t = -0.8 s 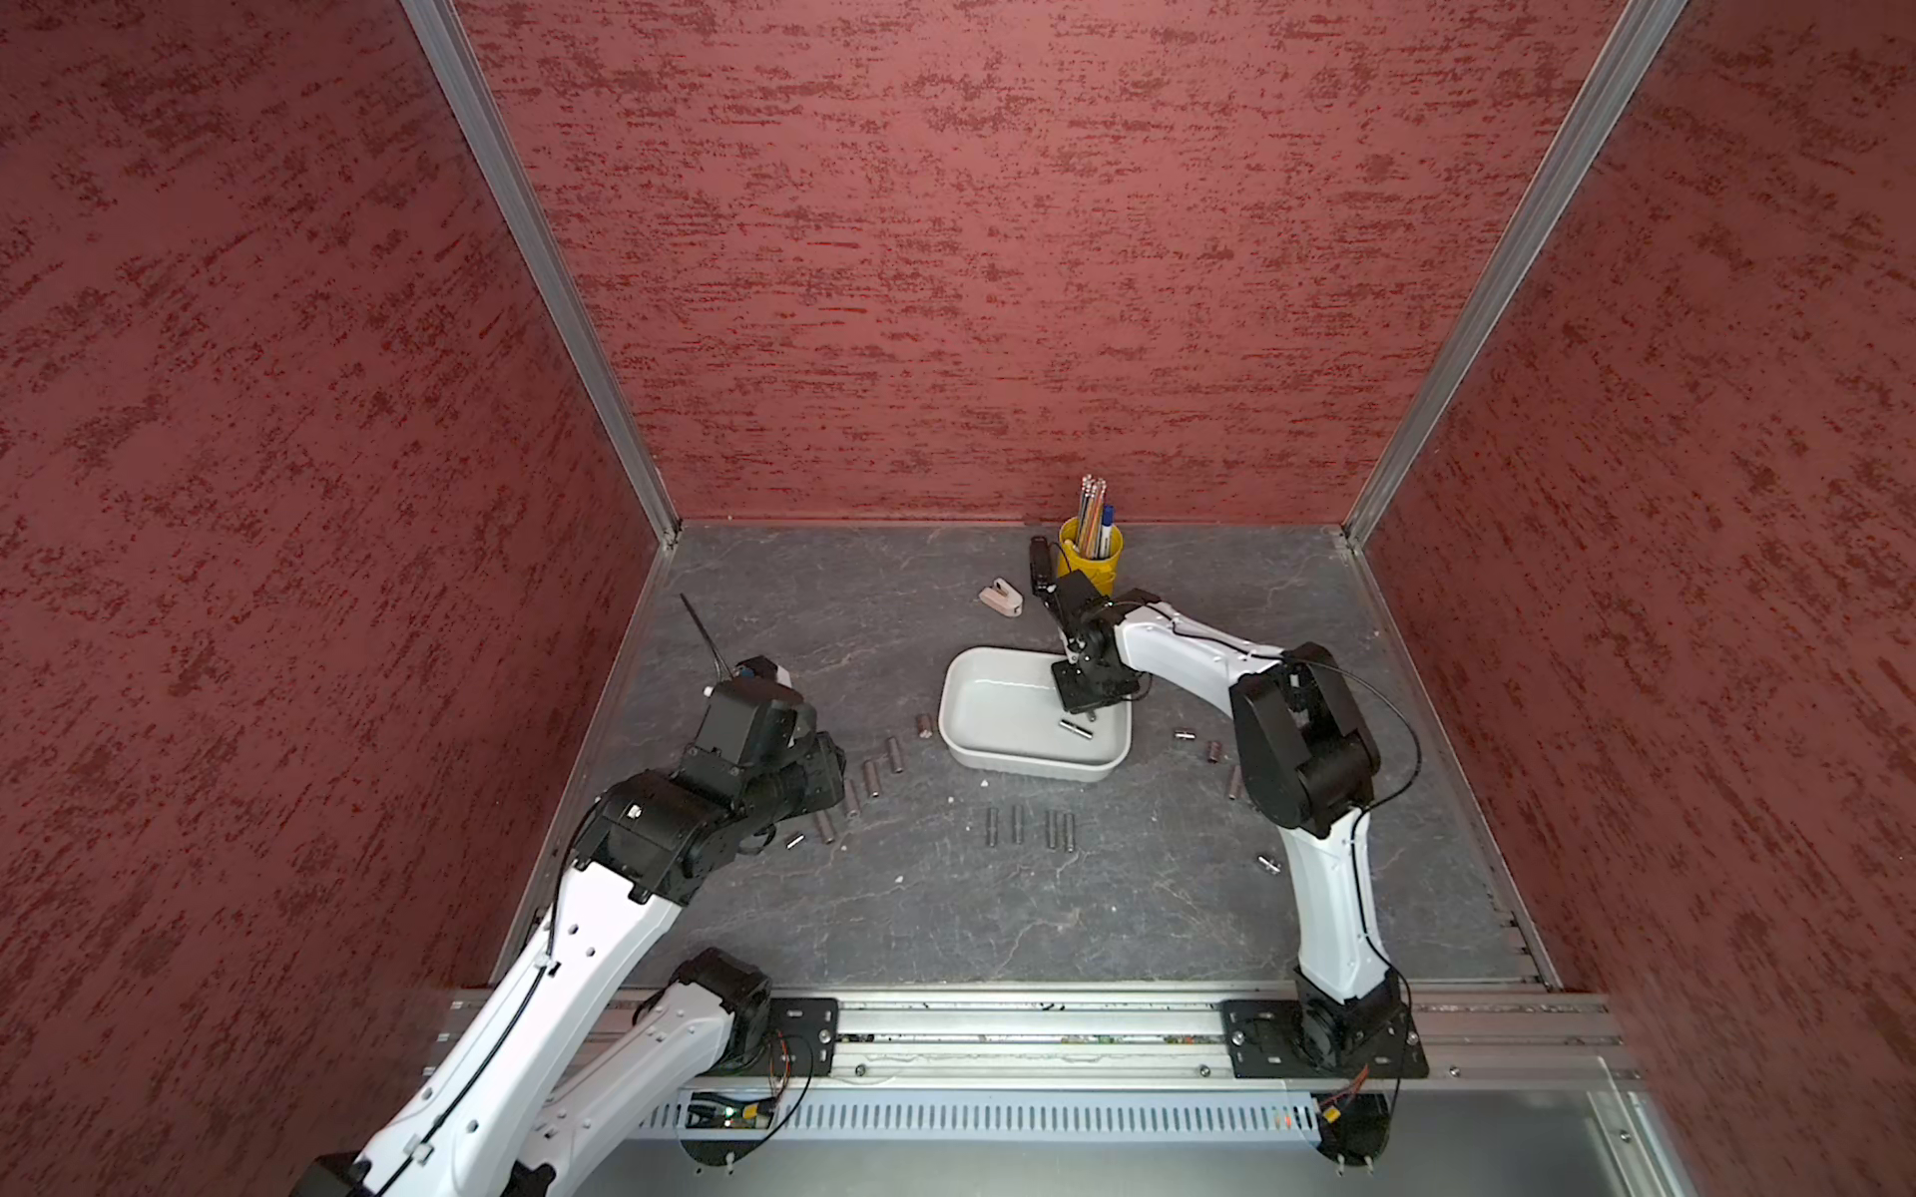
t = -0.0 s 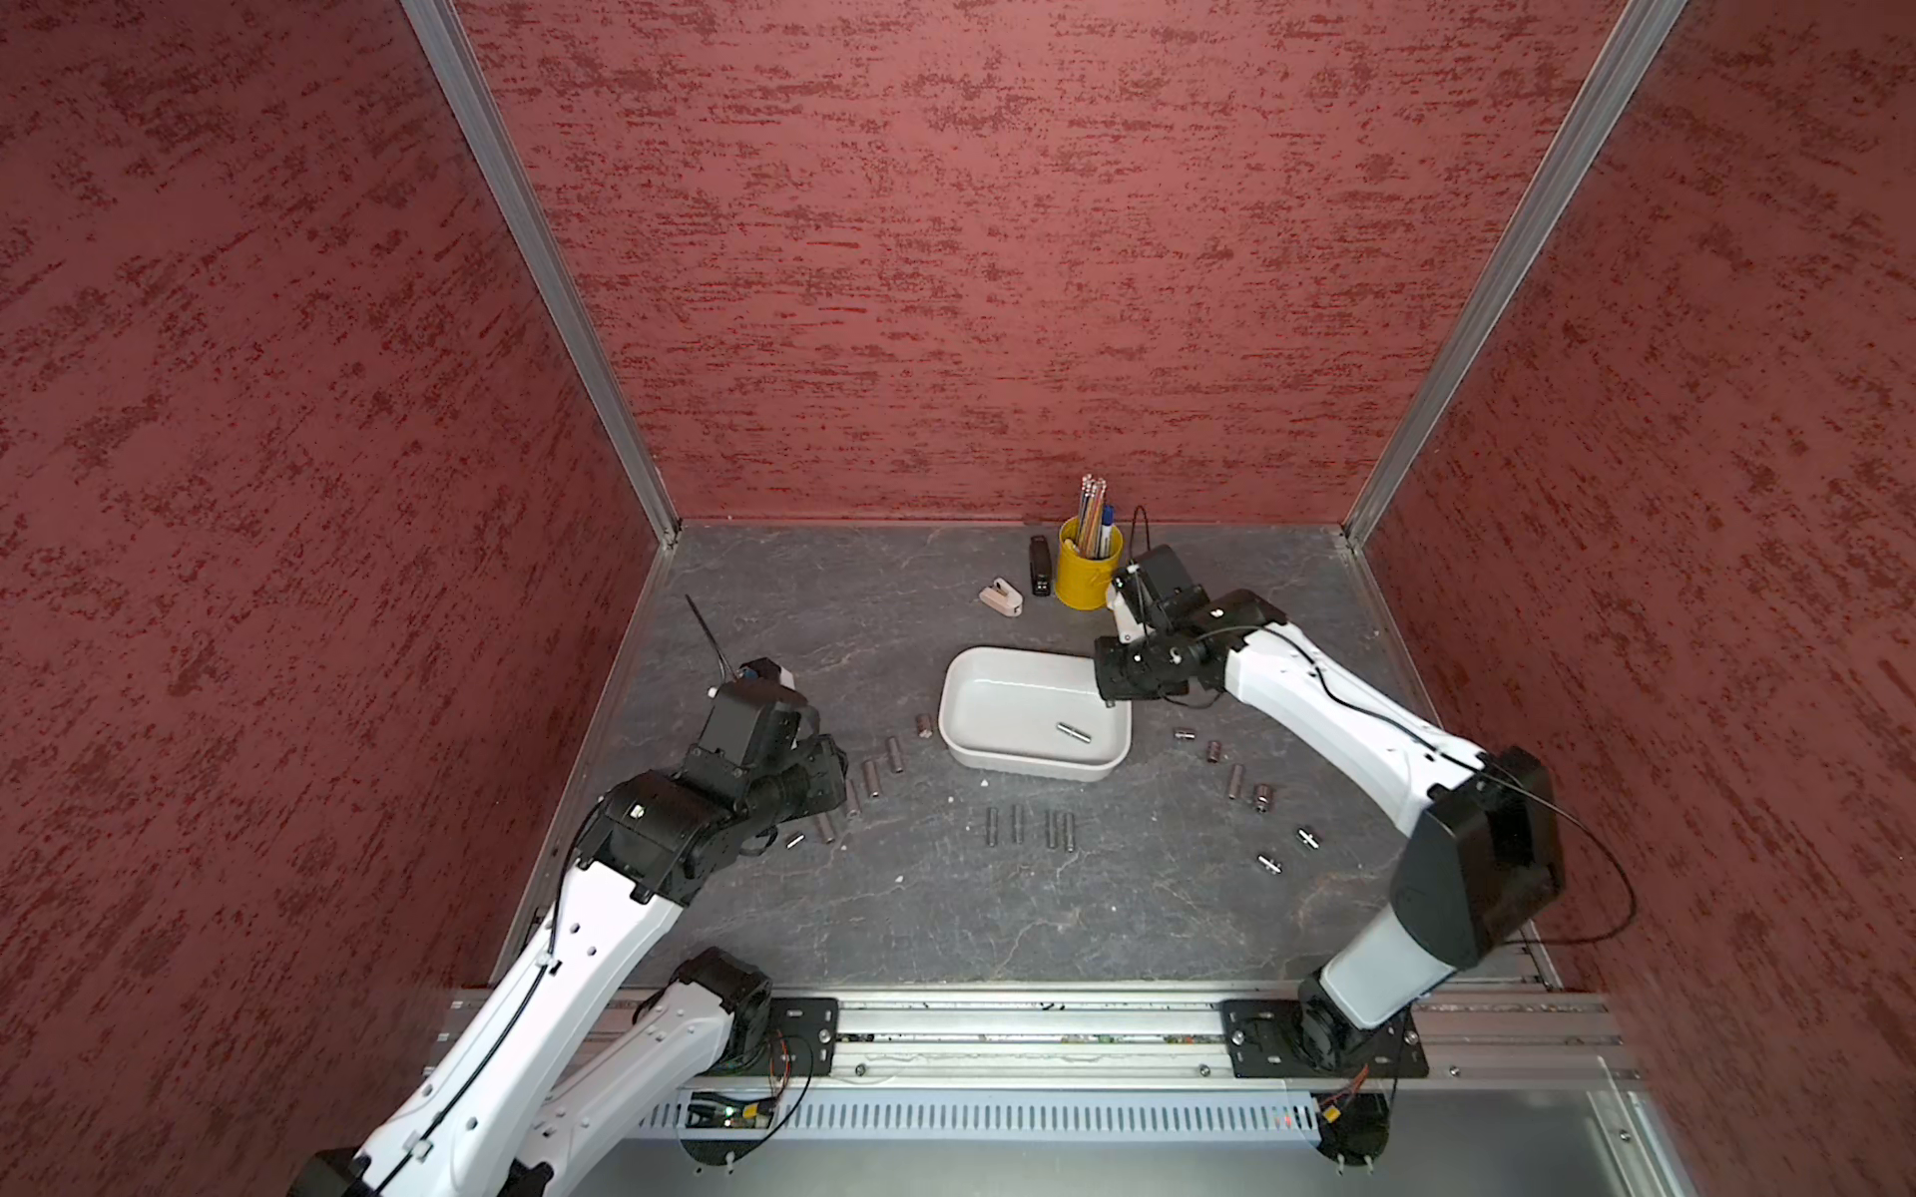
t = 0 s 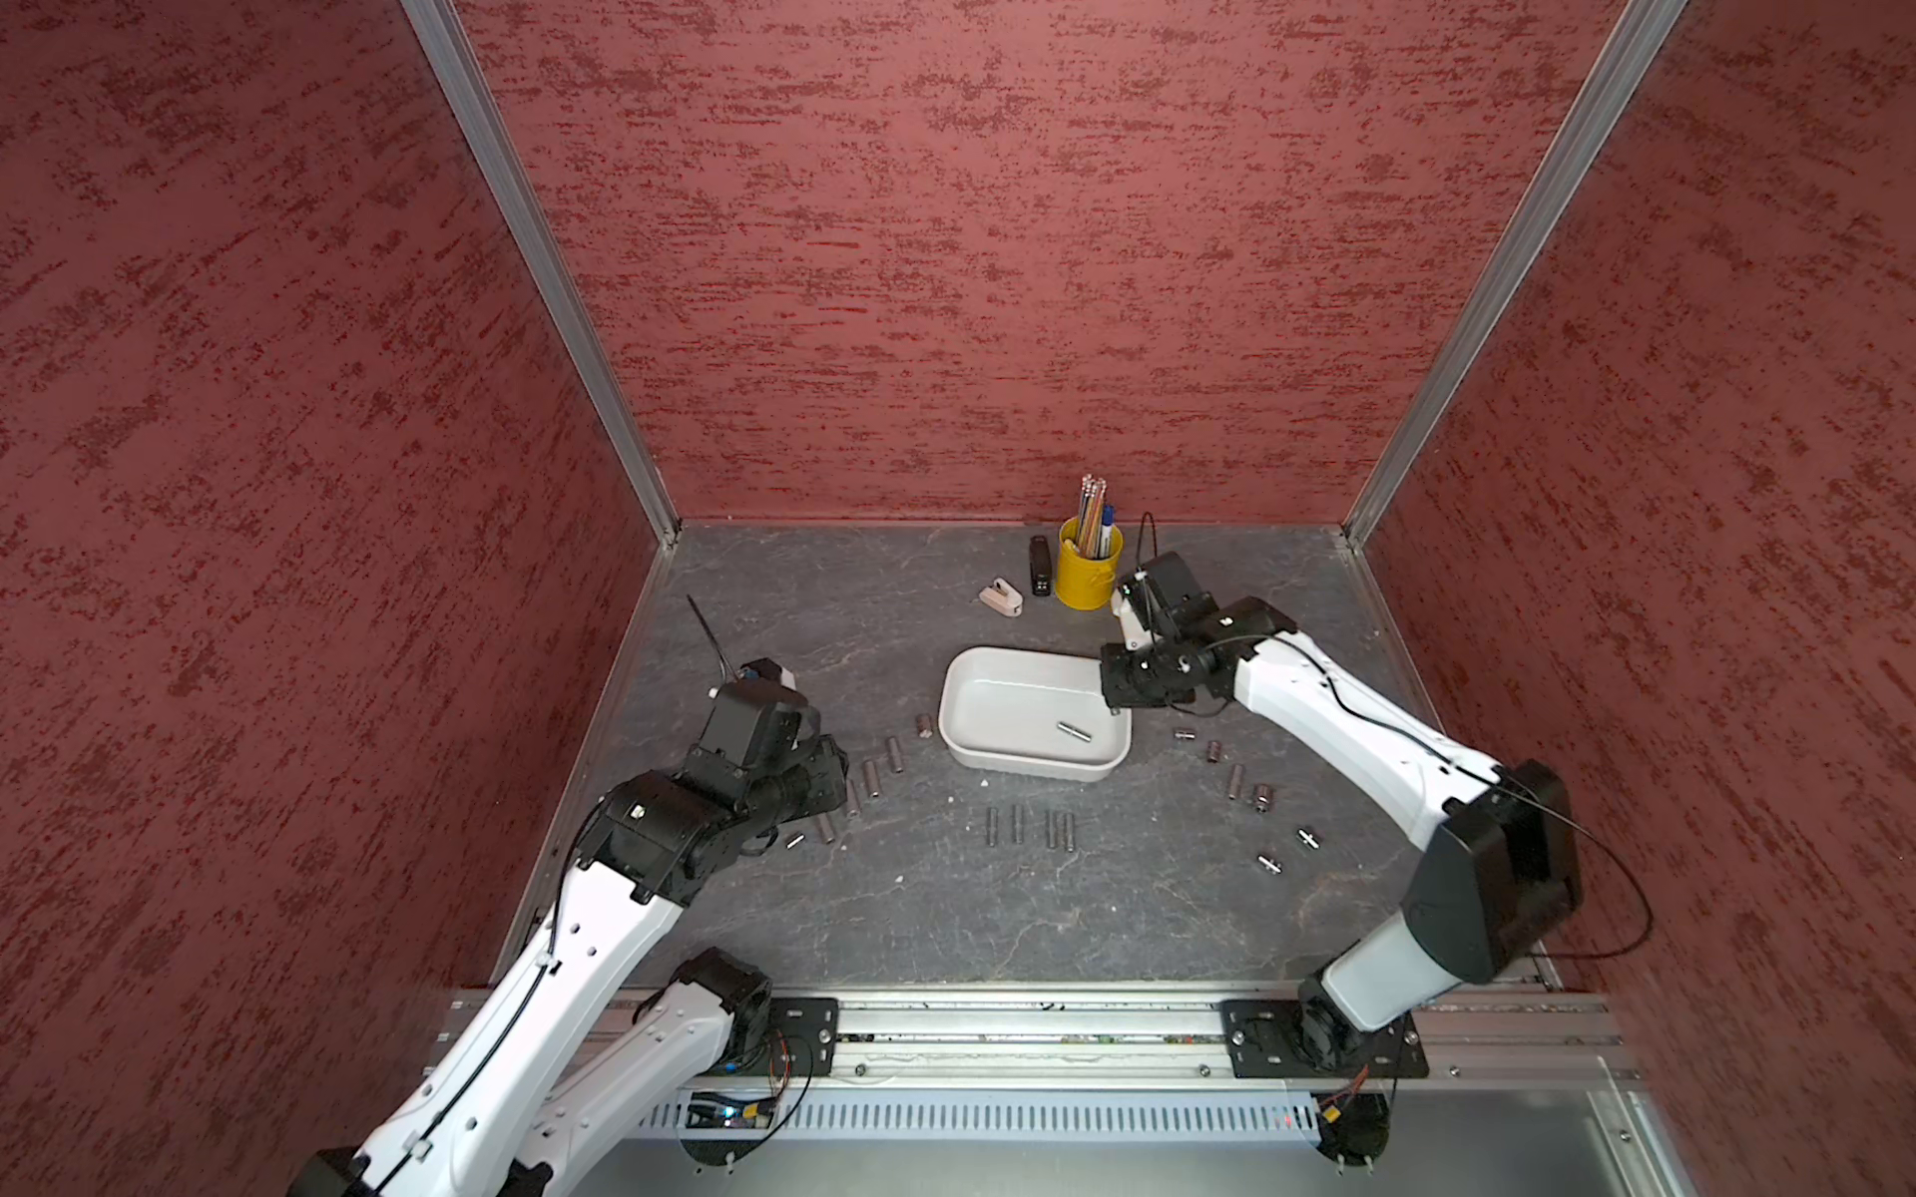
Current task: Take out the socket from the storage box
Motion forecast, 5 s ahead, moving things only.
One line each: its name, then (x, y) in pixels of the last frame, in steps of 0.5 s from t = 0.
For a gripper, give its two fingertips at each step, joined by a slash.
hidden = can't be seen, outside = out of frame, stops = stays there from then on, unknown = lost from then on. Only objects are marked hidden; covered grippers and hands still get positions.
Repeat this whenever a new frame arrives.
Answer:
robot's left gripper: (807, 772)/(846, 762) (808, 772)/(847, 762) (808, 772)/(847, 762) (809, 772)/(848, 762) (808, 772)/(848, 762) (817, 773)/(858, 765) (1004, 682)/(1040, 700) (1079, 685)/(1103, 708) (1086, 696)/(1104, 719) (1083, 704)/(1088, 710) (1065, 697)/(1070, 700)
robot's right gripper: (1108, 689)/(1115, 689) (1142, 842)/(1150, 843) (1094, 836)/(1102, 838) (1087, 827)/(1097, 829) (1087, 828)/(1104, 832) (1095, 816)/(1115, 819) (1164, 791)/(1186, 795) (1174, 803)/(1197, 808) stops

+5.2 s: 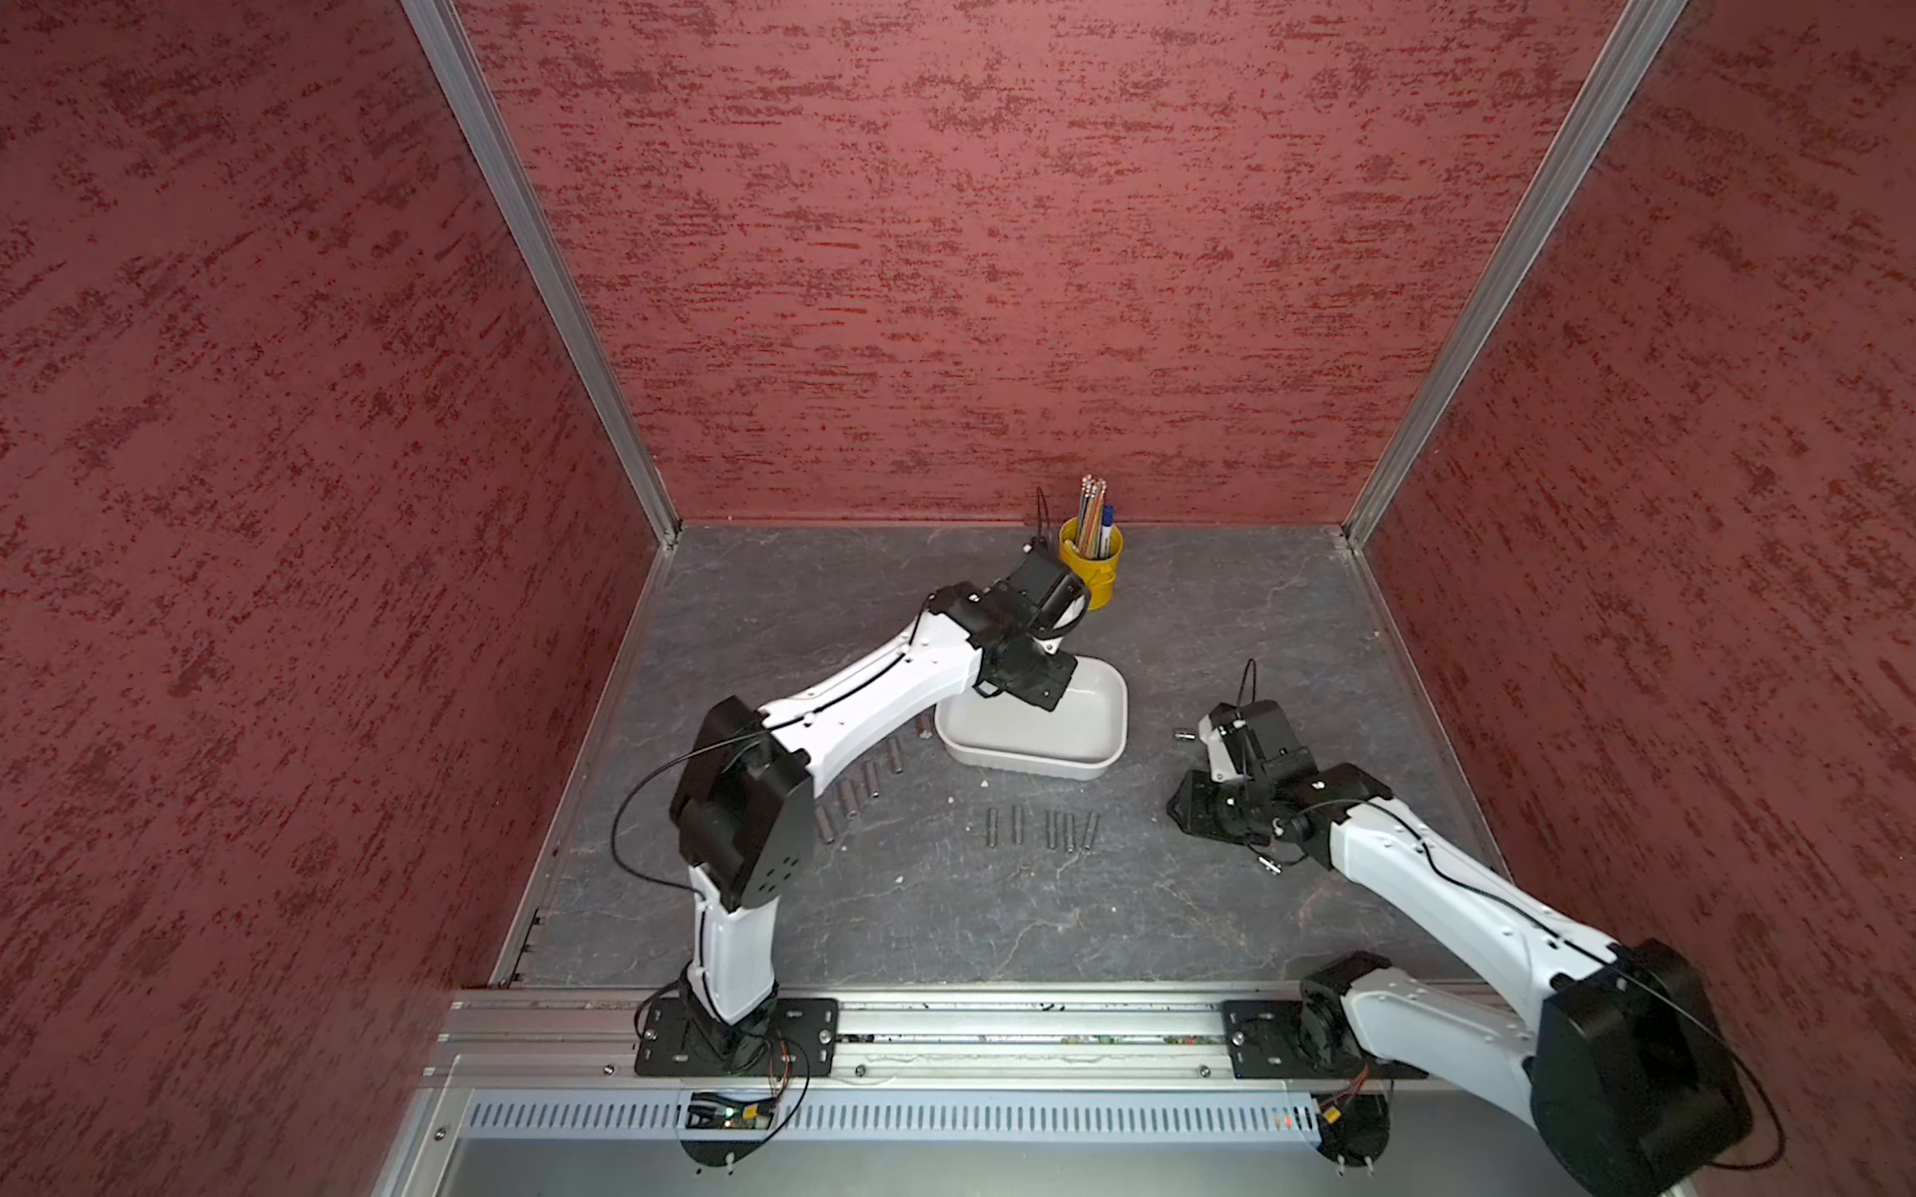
robot's left gripper: (1041, 681)/(1047, 683) (932, 825)/(938, 825) (953, 823)/(959, 823) (953, 818)/(970, 817) (948, 821)/(969, 820) (868, 753)/(917, 744) (714, 703)/(797, 678) (716, 724)/(794, 707) (747, 687)/(818, 682) (748, 660)/(818, 657) (750, 661)/(819, 659)
robot's right gripper: (1168, 809)/(1190, 813) (1168, 808)/(1189, 813) (1169, 808)/(1190, 813) (1169, 809)/(1191, 814) (1169, 809)/(1190, 814) (1168, 786)/(1191, 791) (1209, 657)/(1282, 667) (1234, 704)/(1309, 714) (1230, 678)/(1304, 686) (1230, 657)/(1302, 665) (1229, 660)/(1300, 667)

